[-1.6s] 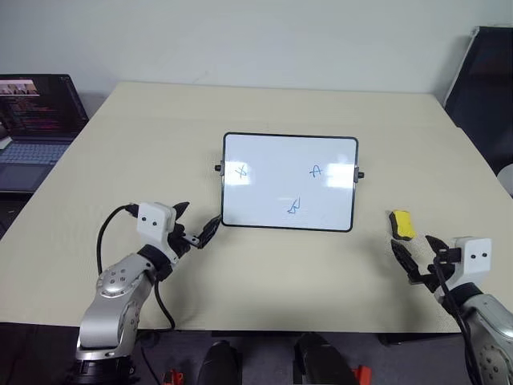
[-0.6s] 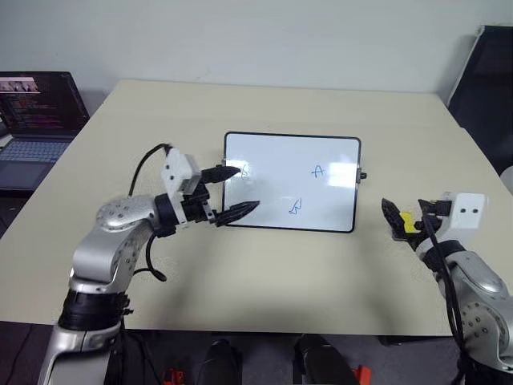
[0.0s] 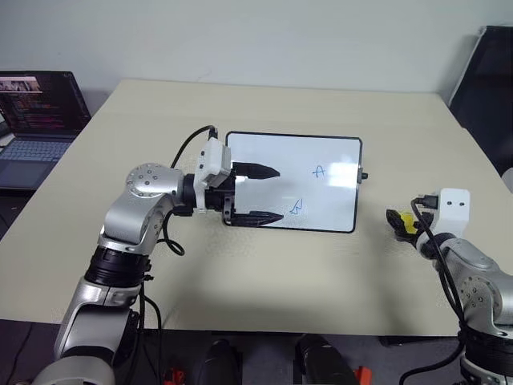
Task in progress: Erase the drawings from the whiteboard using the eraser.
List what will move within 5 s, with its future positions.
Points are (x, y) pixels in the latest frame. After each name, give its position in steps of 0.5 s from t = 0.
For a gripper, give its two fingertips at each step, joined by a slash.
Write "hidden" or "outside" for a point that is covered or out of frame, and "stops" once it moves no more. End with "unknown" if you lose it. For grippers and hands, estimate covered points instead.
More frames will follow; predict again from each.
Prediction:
yellow and black eraser: (402, 225) (401, 224) (401, 223) (392, 219) (358, 189) (329, 171) (322, 186) (329, 169) (323, 170) (322, 190) (328, 222)
left gripper: (281, 174)/(284, 217) (276, 181)/(281, 221) (271, 188)/(278, 226) (257, 196)/(269, 230) (252, 184)/(269, 215) (253, 173)/(272, 203) (247, 170)/(267, 198) (246, 171)/(265, 198) (245, 172)/(264, 199) (238, 179)/(257, 206) (216, 194)/(237, 220)
right gripper: (387, 210)/(422, 213) (387, 212)/(417, 214) (388, 214)/(411, 216) (379, 213)/(400, 213) (343, 184)/(365, 182) (317, 171)/(336, 165) (313, 188)/(330, 180) (320, 172)/(336, 163) (313, 173)/(330, 164) (309, 191)/(328, 184) (308, 220)/(329, 214)

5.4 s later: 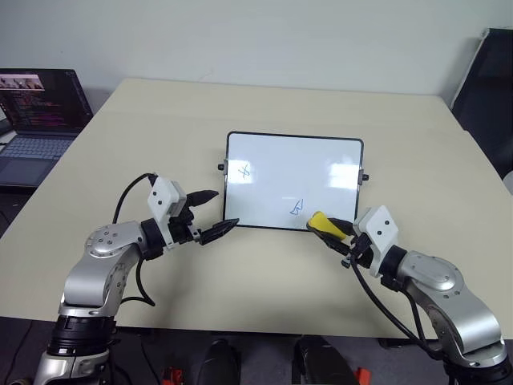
yellow and black eraser: (327, 226) (325, 225) (325, 221) (319, 210) (312, 211) (303, 220) (307, 214) (337, 176) (321, 200) (309, 201) (294, 198)
left gripper: (219, 192)/(239, 219) (221, 195)/(241, 222) (225, 201)/(243, 229) (225, 205)/(242, 234) (225, 207)/(242, 236) (224, 209)/(242, 237) (225, 209)/(241, 238) (227, 209)/(244, 238) (228, 210)/(244, 238) (216, 199)/(236, 225) (207, 191)/(230, 215)
right gripper: (307, 225)/(328, 218) (305, 224)/(326, 216) (306, 220)/(326, 212) (304, 211)/(321, 201) (302, 215)/(316, 203) (297, 226)/(306, 211) (301, 221)/(310, 205) (329, 181)/(342, 169) (311, 204)/(326, 193) (295, 204)/(313, 193) (278, 200)/(296, 189)

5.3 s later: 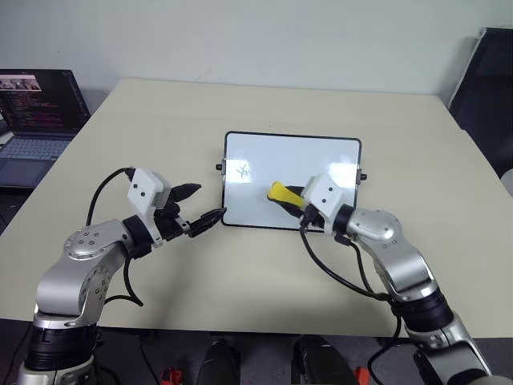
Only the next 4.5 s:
yellow and black eraser: (285, 196) (263, 182) (248, 176) (249, 192) (253, 195) (296, 184) (372, 203) (408, 223) stops
left gripper: (201, 186)/(227, 209) (197, 184)/(222, 206) (201, 185)/(225, 208) (203, 185)/(226, 209) (204, 184)/(227, 208) (226, 176)/(245, 204) (280, 177)/(289, 213) (326, 192)/(326, 232) (340, 195)/(339, 236) (316, 177)/(325, 215)
right gripper: (268, 197)/(286, 187) (253, 187)/(265, 173) (244, 183)/(250, 167) (246, 200)/(249, 183) (251, 203)/(253, 186) (287, 187)/(300, 176) (358, 198)/(381, 196) (396, 215)/(417, 215) (399, 214)/(424, 214) (396, 197)/(431, 199)

